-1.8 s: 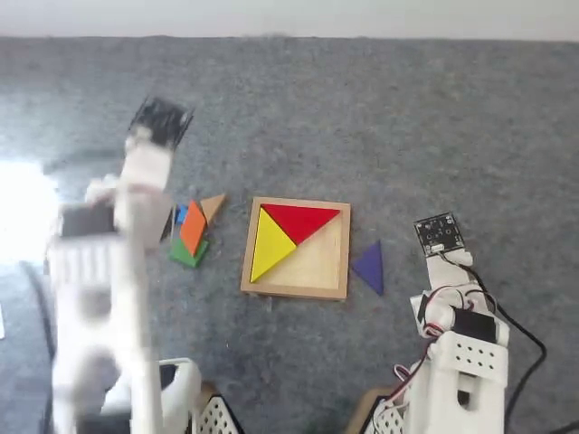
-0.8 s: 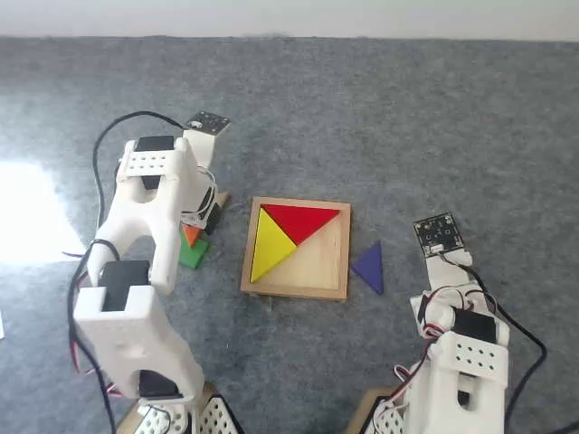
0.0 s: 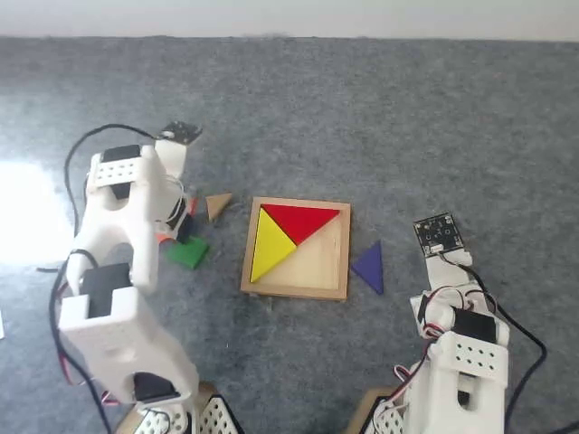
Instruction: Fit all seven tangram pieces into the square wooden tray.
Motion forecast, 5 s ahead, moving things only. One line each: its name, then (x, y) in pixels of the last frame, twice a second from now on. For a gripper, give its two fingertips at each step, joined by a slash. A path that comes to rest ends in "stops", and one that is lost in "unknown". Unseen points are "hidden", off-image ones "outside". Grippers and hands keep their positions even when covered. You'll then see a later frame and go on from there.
orange parallelogram: (176, 222) (175, 228) (174, 230) (165, 233) (143, 242) (129, 248) hidden hidden (132, 284) stops
small blue triangle: hidden (175, 214) (175, 214) hidden hidden (162, 214) stops
left gripper: (166, 228)/(181, 241) (143, 230)/(160, 238) (150, 201)/(175, 208) (153, 215)/(180, 223) (115, 233)/(138, 239) (101, 243)/(122, 250) (122, 241)/(147, 252) (116, 249)/(141, 259) (122, 276)/(147, 288) (122, 267)/(146, 273) (117, 265)/(140, 271)

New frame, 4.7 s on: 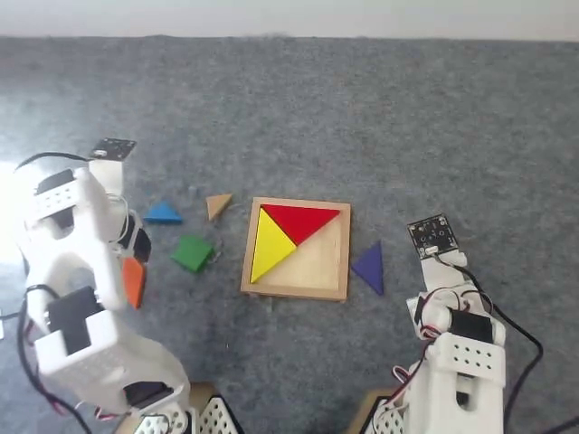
orange parallelogram: (134, 282) (134, 282) (133, 281) (113, 274) (93, 268) (93, 268) (94, 265) (101, 262) (172, 241) (267, 233) (313, 236)
left gripper: (119, 257)/(143, 261) (115, 270)/(138, 278) (119, 276)/(151, 285) (95, 273)/(122, 281) (71, 267)/(91, 274) (77, 266)/(103, 273) (83, 263)/(110, 272) (90, 261)/(114, 270) (162, 237)/(184, 245) (257, 228)/(280, 235) (302, 233)/(326, 241)

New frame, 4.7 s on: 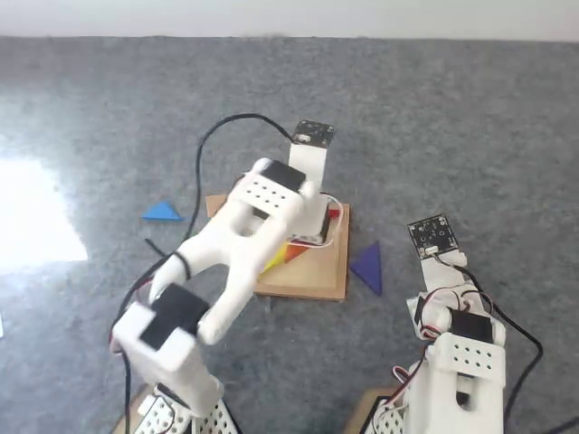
orange parallelogram: (302, 237) (321, 236) (336, 235) (331, 234) (326, 238) (325, 244) (335, 243) (343, 241) stops
square wooden tray: (294, 248) (294, 248) (294, 248) (294, 248) (294, 248) (295, 248) (307, 247) (315, 247) stops
large red triangle: (298, 220) hidden hidden hidden (298, 220) hidden (318, 219) stops
large yellow triangle: (268, 245) (268, 245) (268, 245) (268, 245) (268, 245) (269, 245) (282, 244) (289, 243) stops
purple triangle: (369, 267) (369, 267) (369, 267) (369, 267) (369, 267) (369, 267) (379, 268) (386, 269) stops
left gripper: (291, 232)/(315, 241) (310, 233)/(333, 241) (325, 233)/(349, 241) (320, 229)/(347, 237) (314, 224)/(345, 231) (314, 236)/(340, 247) (329, 233)/(351, 246) (319, 197)/(341, 206) (221, 177)/(247, 180) (133, 199)/(161, 200) (162, 235)/(191, 241)

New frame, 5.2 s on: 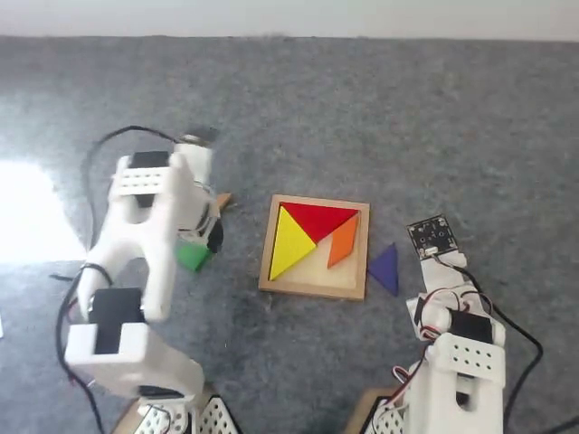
left gripper: (185, 243)/(214, 251) (197, 229)/(233, 237) (194, 228)/(232, 235) (158, 215)/(196, 216) (135, 206)/(173, 202) (166, 209)/(200, 210) (196, 211)/(227, 218) (206, 205)/(236, 215) (204, 200)/(233, 213) (204, 201)/(231, 216) (208, 197)/(234, 209)
right gripper: (429, 269)/(440, 267) (431, 270)/(441, 268) (448, 241)/(459, 238) (444, 251)/(455, 248) (440, 260)/(451, 257) (435, 266)/(446, 263) (429, 272)/(440, 268) (427, 274)/(438, 270) stops

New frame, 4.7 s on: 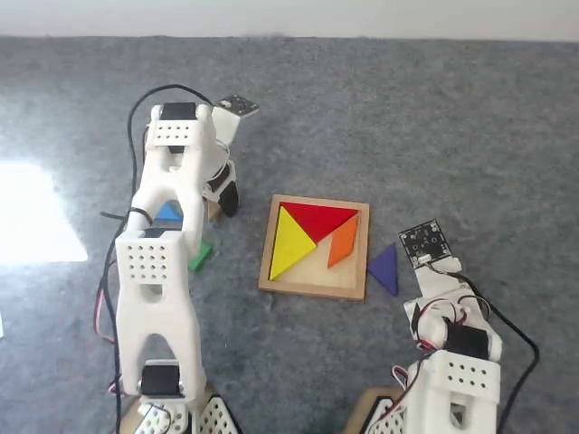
small tan triangle: (216, 204) (218, 205) (219, 205) (218, 206) (217, 207) (216, 206) (216, 206) (221, 200) (258, 212) (317, 254) (323, 257)
left gripper: (204, 202)/(230, 216) (211, 194)/(237, 205) (213, 190)/(239, 200) (204, 203)/(226, 217) (207, 207)/(229, 221) (206, 202)/(227, 214) (206, 202)/(227, 214) (212, 198)/(233, 207) (249, 208)/(270, 216) (309, 246)/(329, 255) (313, 246)/(337, 256)

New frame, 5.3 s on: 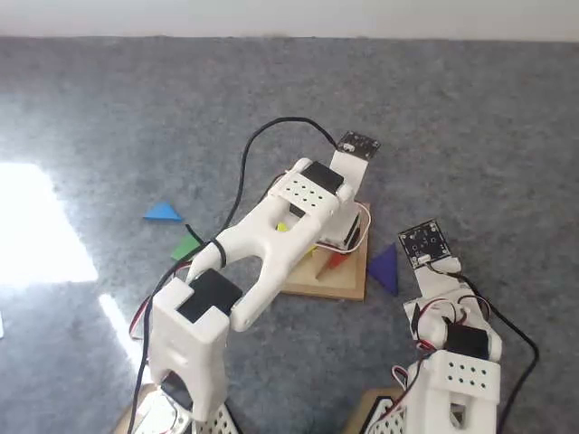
orange parallelogram: (344, 244) (343, 244) (353, 240) (359, 238) stops
small tan triangle: (322, 260) (319, 261) (323, 258) (327, 255) (327, 255) (327, 255) (331, 253) (337, 250) (343, 243) stops
square wooden tray: (315, 247) (315, 247) (323, 244) (328, 241) stops
large yellow triangle: (289, 243) (289, 243) (298, 238) (303, 234) stops
left gripper: (312, 241)/(341, 253) (325, 242)/(346, 253) (348, 234)/(366, 244) (344, 206)/(362, 216) (309, 219)/(325, 228) (291, 247)/(305, 255) (299, 251)/(311, 259) (313, 247)/(325, 255) (325, 238)/(337, 246) (304, 215)/(318, 223) (185, 236)/(220, 251)

